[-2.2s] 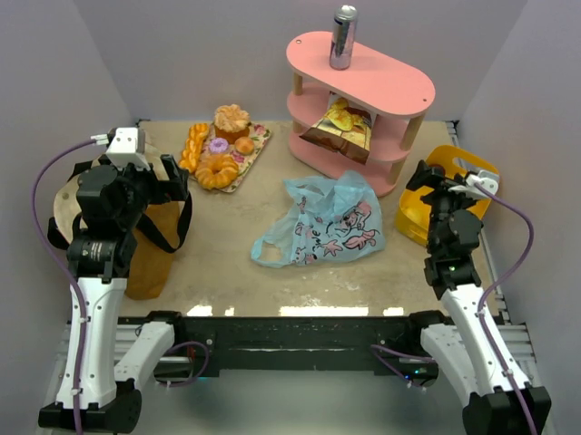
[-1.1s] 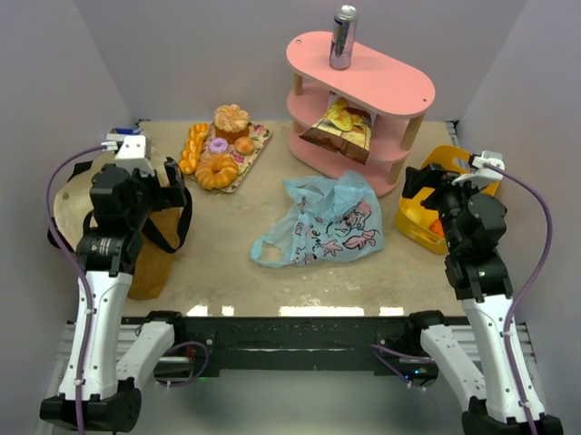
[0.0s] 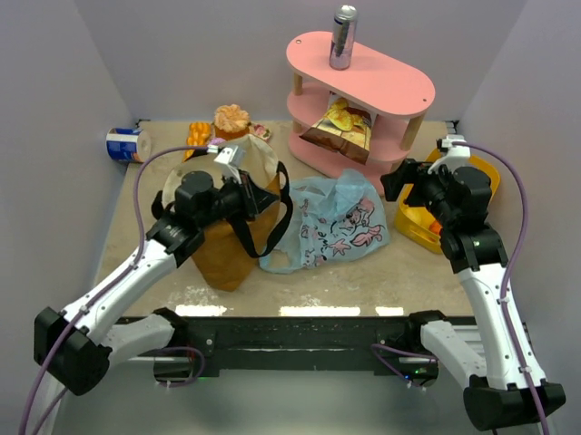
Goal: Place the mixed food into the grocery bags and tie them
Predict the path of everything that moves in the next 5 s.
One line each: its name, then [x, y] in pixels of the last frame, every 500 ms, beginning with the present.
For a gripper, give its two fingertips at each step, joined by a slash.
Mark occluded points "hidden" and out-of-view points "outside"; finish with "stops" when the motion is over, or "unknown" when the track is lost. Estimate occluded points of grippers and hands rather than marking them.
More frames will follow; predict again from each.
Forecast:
brown canvas tote bag: [224, 208] [243, 210] [243, 211] [241, 212] [239, 210] [239, 210] [240, 210] [240, 210] [241, 210] [241, 213] [242, 215]
bag of potato chips: [340, 128] [340, 128] [340, 128] [340, 128] [342, 128] [346, 127] [351, 126] [322, 134] [268, 146] [262, 170] [256, 194]
robot's left gripper: [278, 195]/[278, 196] [286, 169]/[307, 181] [175, 146]/[212, 152] [188, 173]/[202, 176] [196, 175]/[197, 175] [196, 176]/[197, 176] [197, 176]/[198, 176] [200, 176]/[201, 176] [203, 176]/[203, 176] stops
robot's right gripper: [383, 176]/[413, 176] [380, 178]/[412, 177] [379, 166]/[412, 160] [321, 147]/[354, 128] [316, 150]/[341, 126] [325, 147]/[343, 127] [349, 135]/[349, 135] [374, 128]/[374, 128] [321, 137]/[321, 136] [293, 157]/[293, 157] [251, 185]/[251, 185]

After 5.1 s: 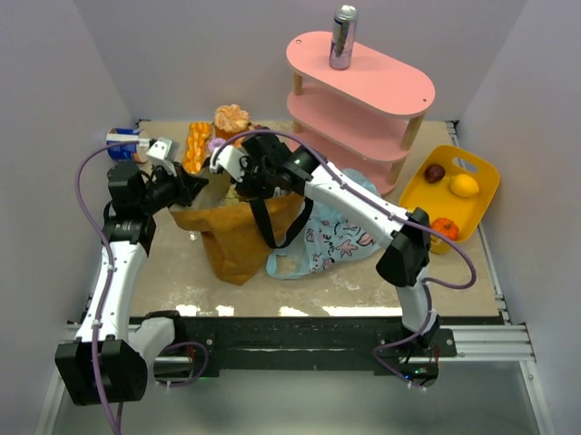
bag of potato chips: [254, 199] [255, 203] [256, 206] [256, 206] [256, 207] [256, 207] [255, 210] stops
slim silver drink can: [342, 38] [342, 38] [342, 38] [342, 38] [342, 38] [343, 38] [344, 38] [345, 38] [343, 40] [311, 46] [284, 71]
robot's right gripper: [252, 192]/[252, 192] [250, 208]/[262, 178] [311, 98]/[345, 78] [326, 81]/[359, 71] [327, 80]/[359, 72] [327, 67]/[359, 61] [325, 58]/[357, 52] [331, 51]/[350, 46] [328, 52]/[347, 47] [292, 60]/[310, 54] [264, 65]/[284, 54]

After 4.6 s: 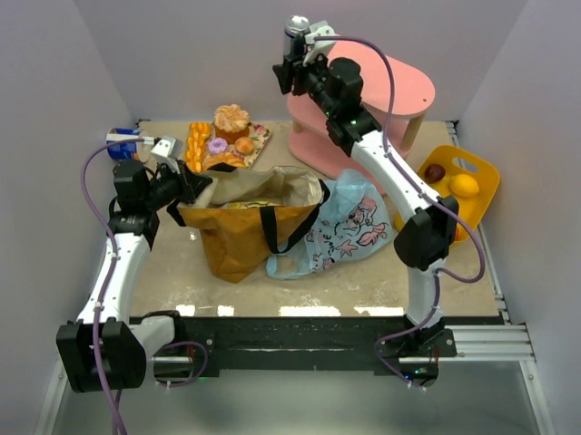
bag of potato chips: [254, 213] [254, 213] [254, 213] [256, 219] [258, 224] stops
slim silver drink can: [295, 48] [279, 80] [267, 122] [248, 165] [236, 195] [236, 202] [236, 208] [235, 212] stops
robot's left gripper: [210, 178]/[210, 178] [209, 178]/[210, 178] [209, 177]/[210, 178] [210, 177]/[211, 177] [212, 177]/[213, 177] [213, 177]/[214, 177] [214, 179]/[214, 179] [213, 179]/[214, 179] [211, 179]/[211, 179] [203, 177]/[204, 177] [197, 179]/[198, 179]
robot's right gripper: [276, 64]/[294, 57] [260, 77]/[280, 65] [246, 144]/[262, 131] [239, 193]/[253, 179] [245, 220]/[258, 206] [254, 222]/[266, 209] [247, 234]/[258, 221] [245, 233]/[266, 208] [288, 203]/[315, 181] [312, 198]/[340, 187] [307, 207]/[329, 198]

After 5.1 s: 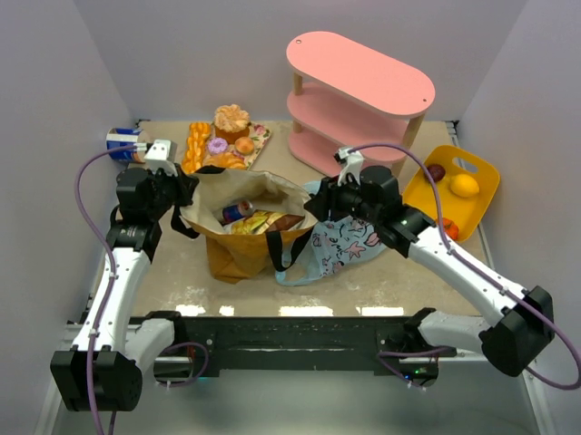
brown canvas tote bag: [245, 224] [221, 232] [185, 240] [159, 237] [138, 228] stops
bag of potato chips: [261, 226] [238, 244] [200, 261] [171, 257] [148, 242] [145, 244] stops
slim silver drink can: [233, 213] [214, 224] [173, 236] [149, 234] [137, 225] [138, 227] [139, 230] hidden [139, 230] stops
robot's left gripper: [195, 179]/[196, 179] [166, 183]/[167, 183] [117, 187]/[118, 186] [104, 185]/[104, 185] [85, 182]/[123, 171] [81, 162]/[126, 152] [101, 147]/[142, 145] [204, 123]/[236, 134] [281, 175]/[303, 200] [295, 185]/[313, 213] [298, 188]/[312, 218]
robot's right gripper: [304, 206]/[315, 201] [267, 232]/[268, 231] [224, 246]/[224, 246] [190, 233]/[190, 233] [166, 218]/[167, 217] [147, 217]/[170, 199] [169, 187]/[196, 170] [239, 157]/[268, 145] [308, 214]/[338, 208] [315, 228]/[346, 222] [309, 242]/[337, 233]

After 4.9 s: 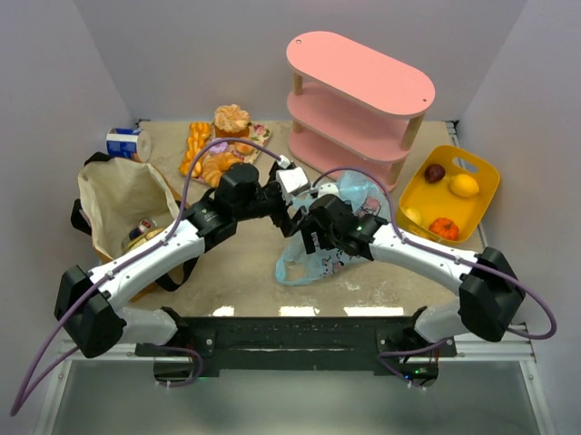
light blue printed plastic bag: [337, 229] [333, 227] [312, 238] [317, 242] [318, 232] [318, 236] [319, 236] [321, 229] [313, 217] [311, 205] [311, 214]
robot's left gripper: [299, 189]/[314, 219] [284, 180]/[298, 210] [281, 178]/[296, 209] [277, 180]/[291, 212] [277, 187]/[290, 214] [287, 197]/[287, 197] [293, 201]/[293, 201] [296, 198]/[296, 198] [300, 198]/[300, 198] [268, 168]/[268, 168] [274, 183]/[274, 183]
robot's right gripper: [309, 241]/[339, 231] [321, 245]/[330, 242] [323, 233]/[323, 233] [331, 229]/[331, 229] [334, 221]/[334, 221] [325, 216]/[348, 206] [293, 229]/[311, 218] [311, 230]/[336, 226] [321, 215]/[347, 216] [331, 220]/[359, 219] [323, 204]/[351, 196]

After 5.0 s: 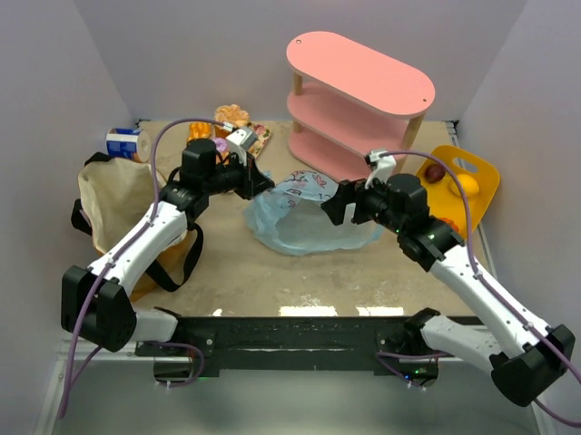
pale yellow round fruit: hidden [411, 217] [411, 217] [412, 217] [413, 217] [423, 212] [407, 176] [305, 205] [306, 216] [293, 216] [290, 216]
robot's right gripper: [324, 203]/[351, 196] [418, 169]/[439, 179] [410, 199]/[430, 210] [404, 209]/[424, 221] [404, 208]/[422, 220] [421, 199]/[440, 212] [410, 167]/[432, 172] [295, 205]/[311, 195] [300, 209]/[320, 204] [288, 205]/[309, 204] [286, 205]/[312, 204]

